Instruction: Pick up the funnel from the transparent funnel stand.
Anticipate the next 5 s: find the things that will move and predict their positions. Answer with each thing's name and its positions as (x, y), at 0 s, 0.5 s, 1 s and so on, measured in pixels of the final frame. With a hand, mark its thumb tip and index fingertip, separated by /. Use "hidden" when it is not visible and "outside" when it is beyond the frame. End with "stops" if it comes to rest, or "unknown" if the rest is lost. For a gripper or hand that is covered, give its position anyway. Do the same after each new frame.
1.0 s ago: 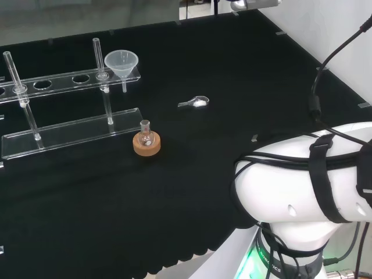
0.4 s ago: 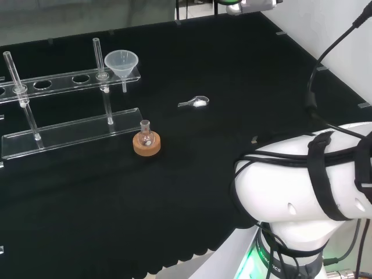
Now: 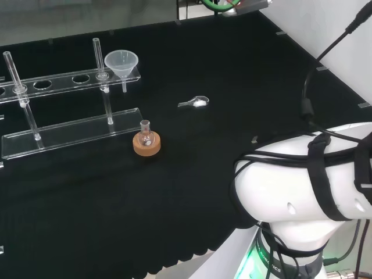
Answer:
translucent plastic funnel: (122, 65) (122, 65) (122, 65) (122, 65) (122, 65) (122, 65) (122, 65) (122, 65) (122, 65) (121, 65) (120, 56)
five-fingered robot hand: outside (180, 5)/(187, 0) (164, 23)/(166, 0) (145, 37)/(148, 1) (132, 41)/(134, 6) (121, 58)/(120, 23) (119, 65)/(121, 33) (118, 72)/(122, 44) (117, 77)/(123, 52) (118, 77)/(124, 55) (115, 68)/(123, 46)

